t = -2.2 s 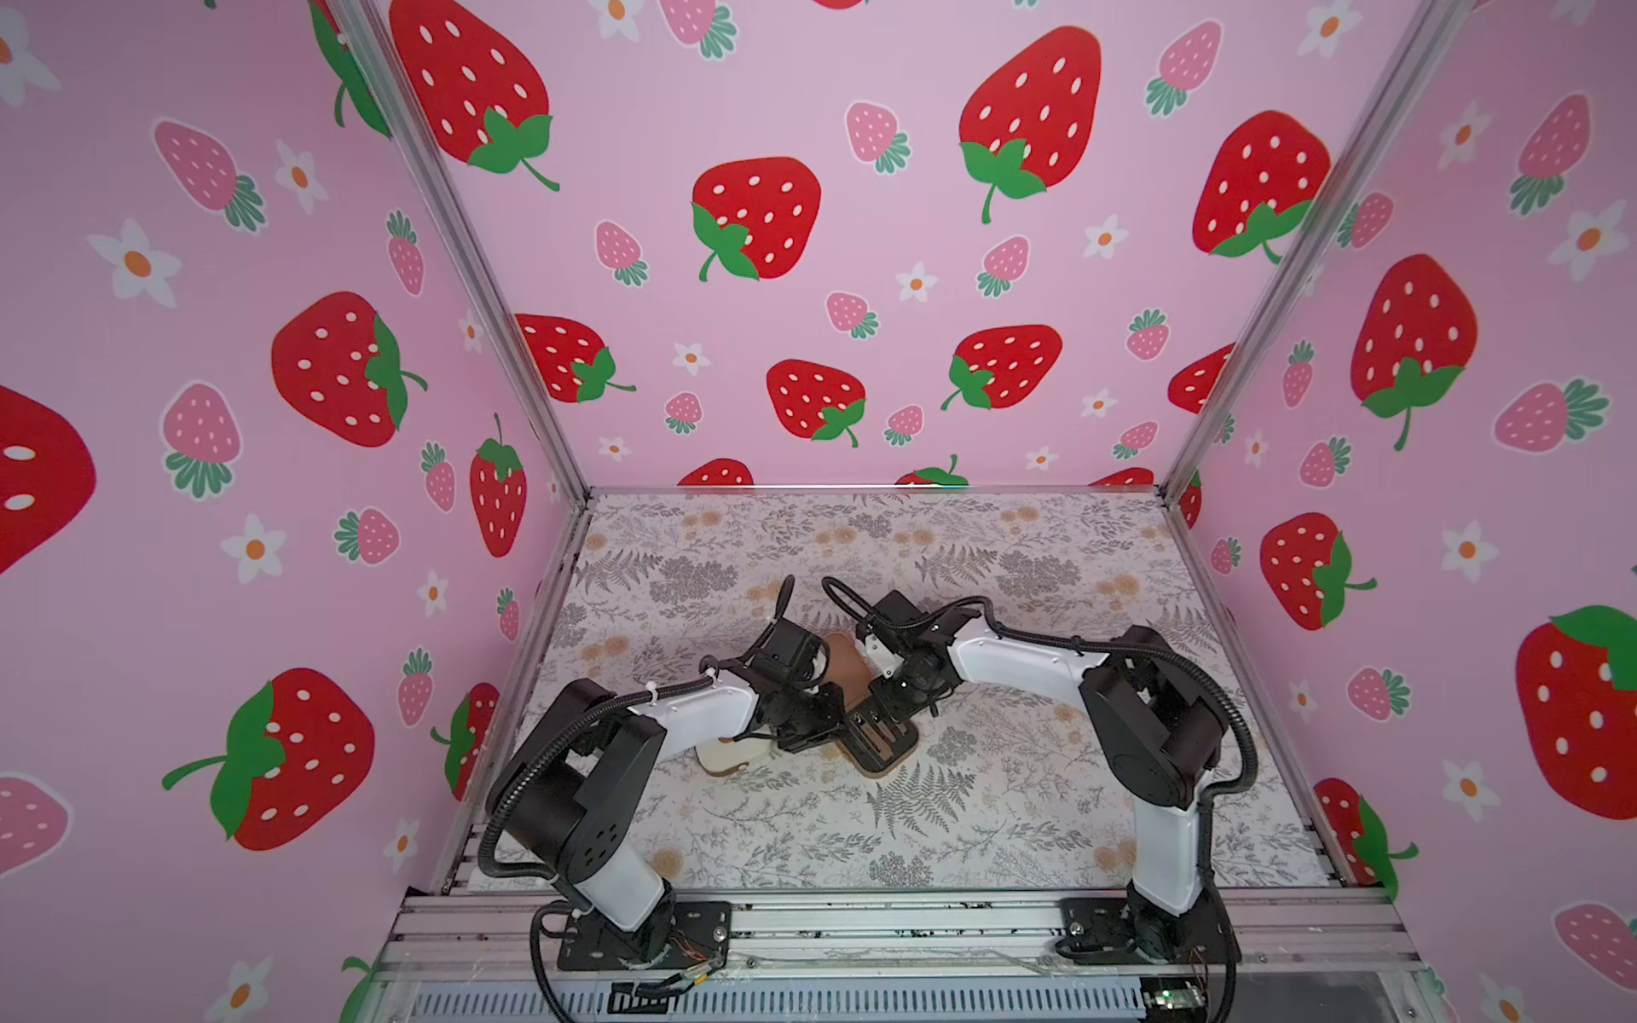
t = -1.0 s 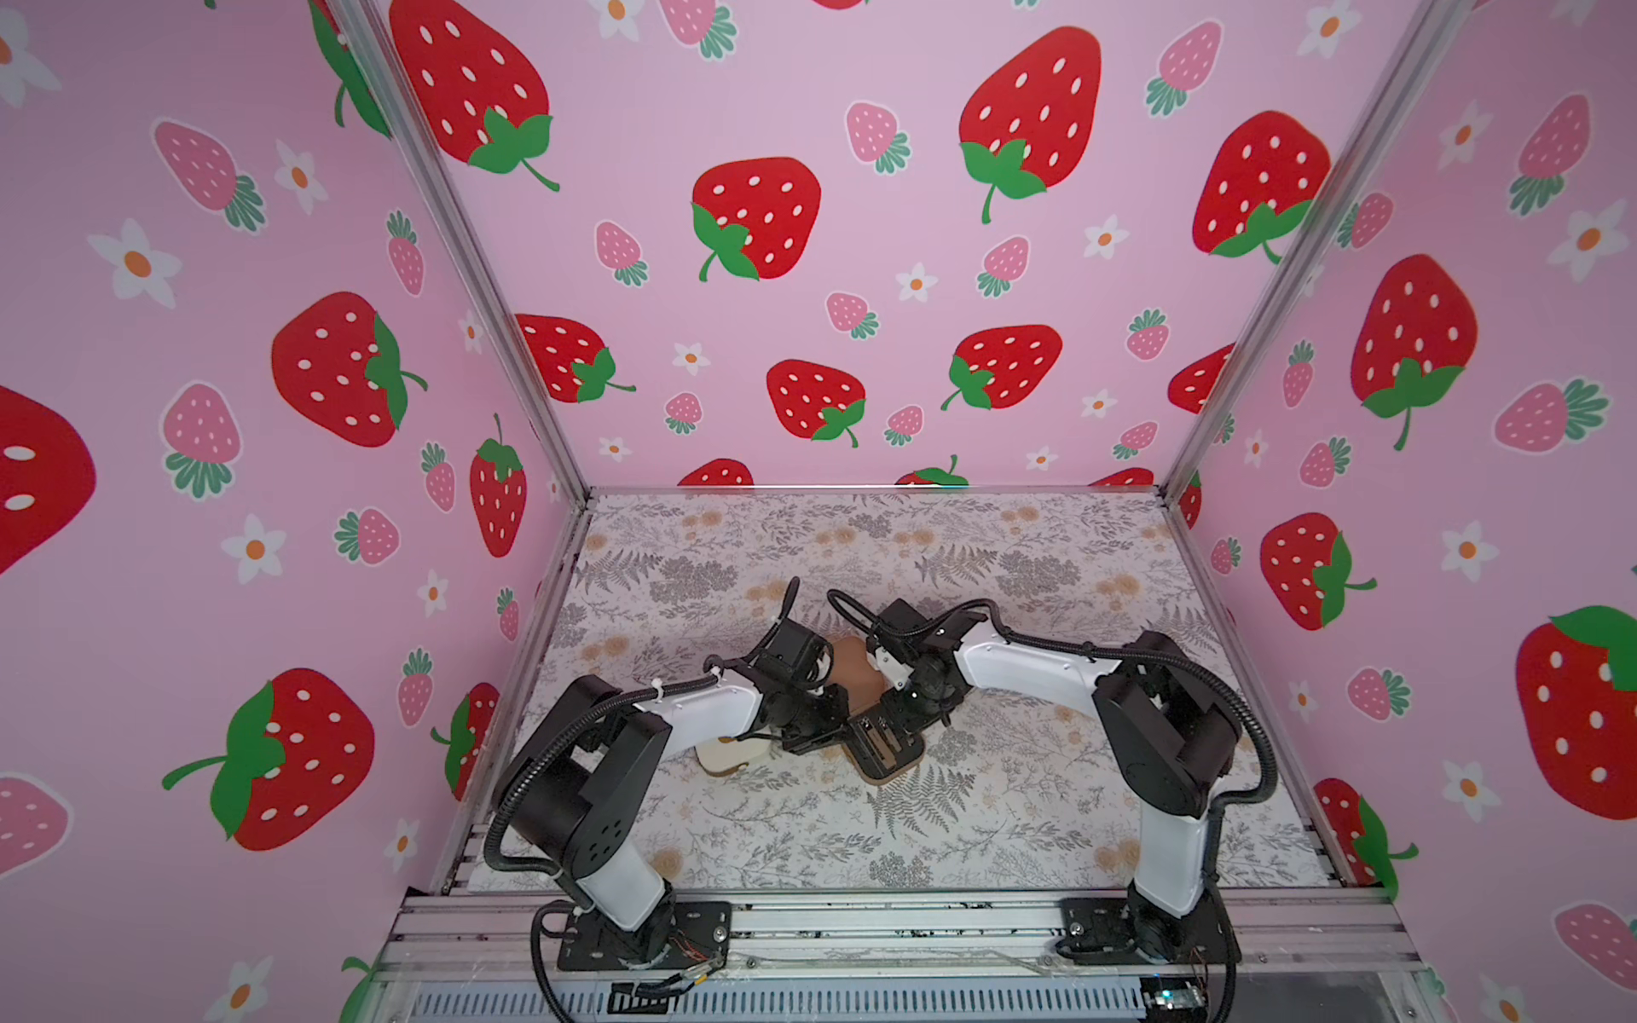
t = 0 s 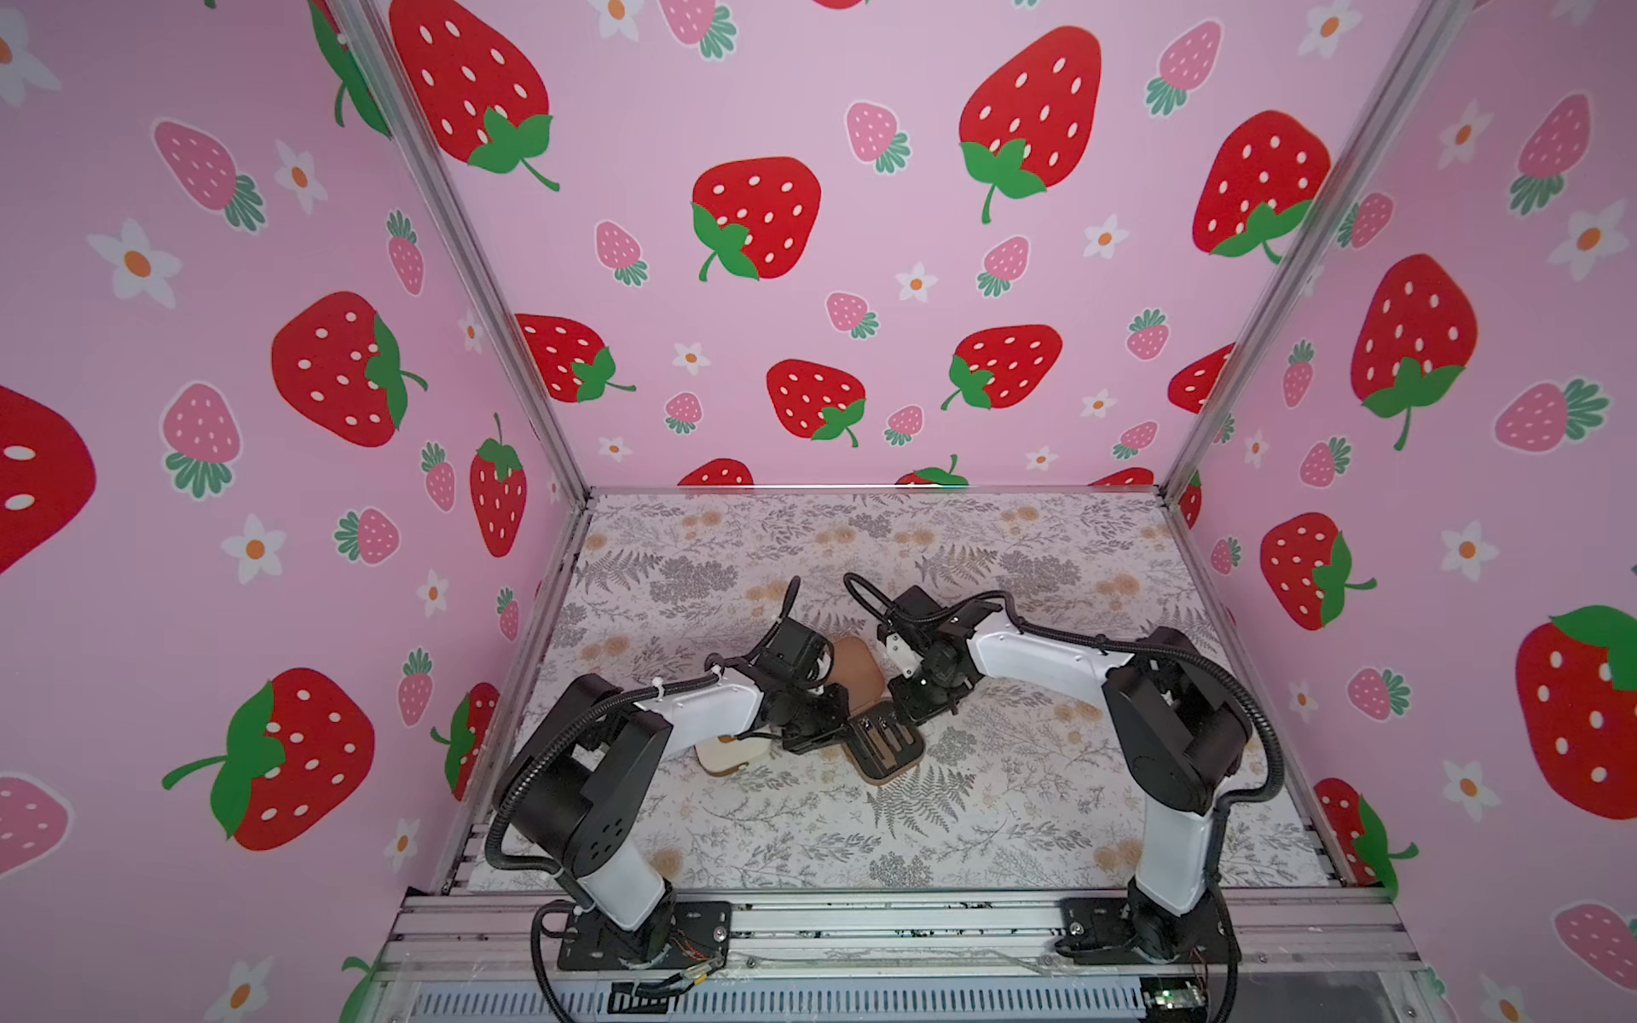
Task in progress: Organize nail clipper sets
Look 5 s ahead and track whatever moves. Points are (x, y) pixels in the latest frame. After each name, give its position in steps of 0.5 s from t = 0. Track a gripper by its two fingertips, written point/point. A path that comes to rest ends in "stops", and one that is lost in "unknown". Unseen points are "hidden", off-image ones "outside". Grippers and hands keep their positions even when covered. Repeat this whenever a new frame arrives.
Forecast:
robot's left gripper: (857, 730)/(857, 730) (857, 730)/(857, 730) (857, 730)/(857, 730) (855, 722)/(868, 717) (818, 685)/(862, 676) (797, 704)/(839, 694) (809, 688)/(848, 679) (827, 691)/(861, 683) (853, 702)/(888, 699) (883, 710)/(916, 710) (880, 710)/(914, 707)
robot's right gripper: (899, 719)/(917, 711) (903, 727)/(920, 720) (916, 733)/(929, 728) (920, 730)/(922, 730) (932, 719)/(934, 718) (919, 699)/(920, 698) (910, 714)/(911, 713) (914, 709)/(914, 707) (922, 691)/(942, 669) (949, 693)/(986, 688) (927, 705)/(945, 705)

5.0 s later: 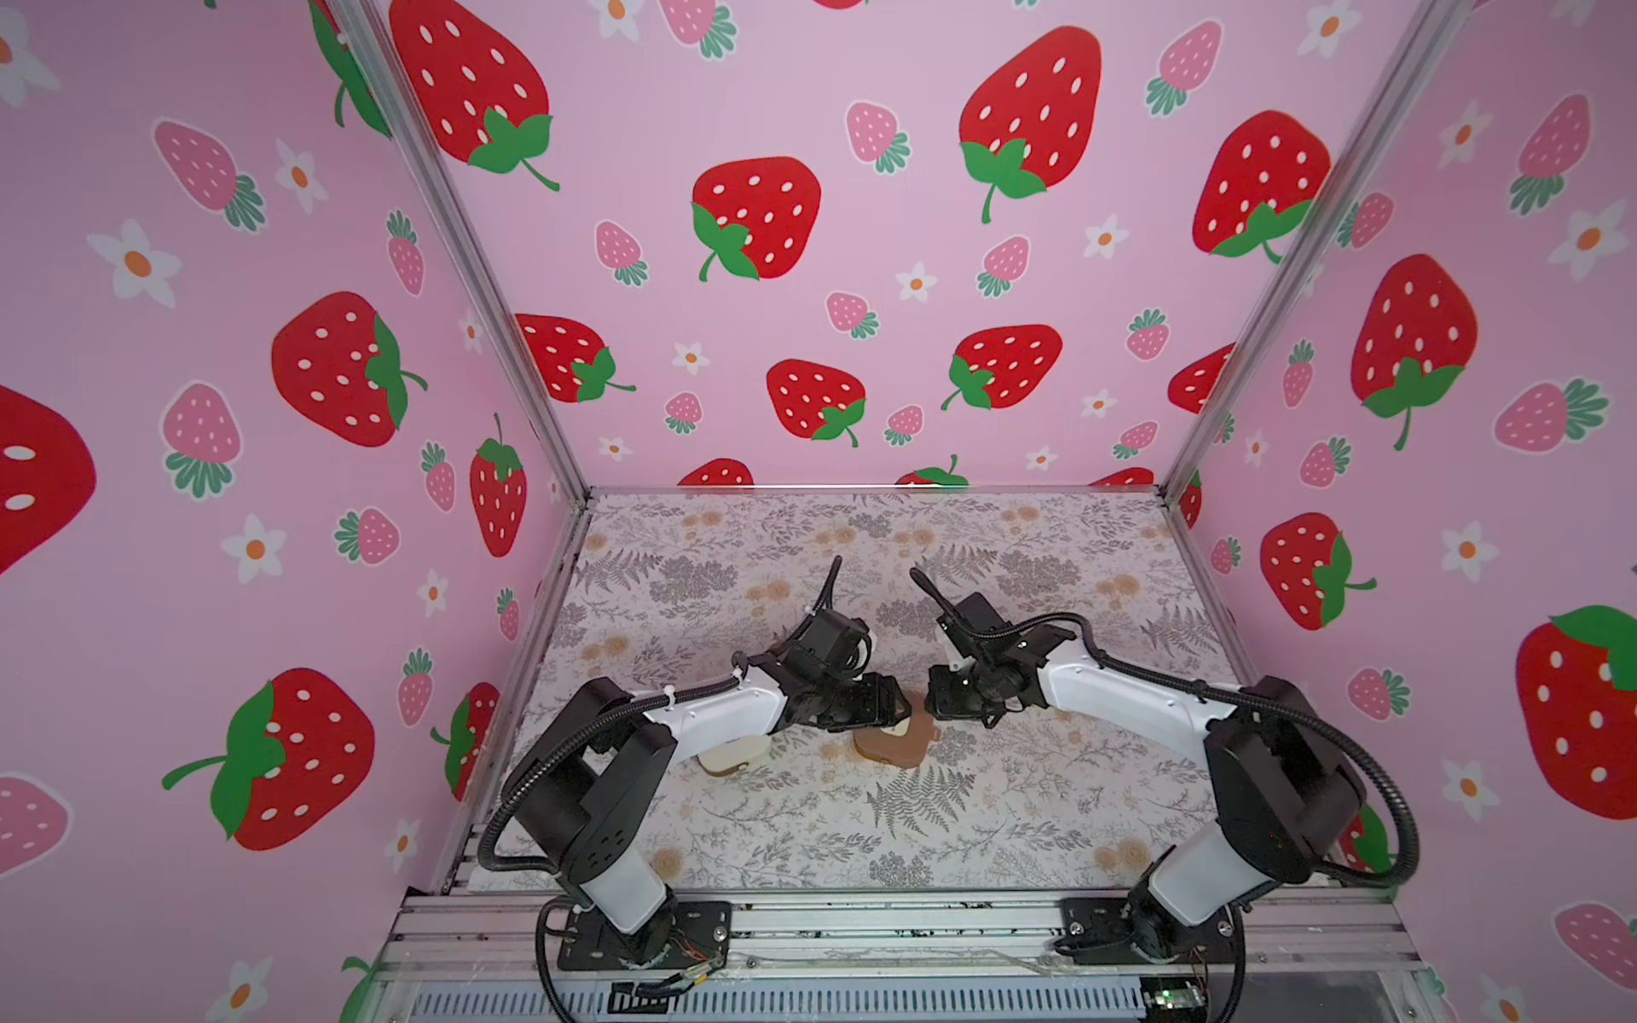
robot's left gripper: (879, 710)/(913, 707) (851, 707)/(890, 706) (851, 721)/(887, 720) (853, 721)/(888, 720) (853, 721)/(888, 720) (850, 722)/(884, 720) (850, 723)/(884, 720) (846, 724)/(881, 720) (835, 698)/(877, 694) (681, 564)/(732, 550) (622, 648)/(667, 634)
robot's right gripper: (927, 706)/(944, 707) (918, 712)/(928, 712) (907, 706)/(921, 705) (913, 716)/(924, 715) (908, 725)/(918, 725) (900, 733)/(915, 734) (898, 736)/(915, 738) (889, 734)/(909, 738) (927, 727)/(962, 728) (1057, 616)/(1125, 614) (1081, 656)/(1147, 651)

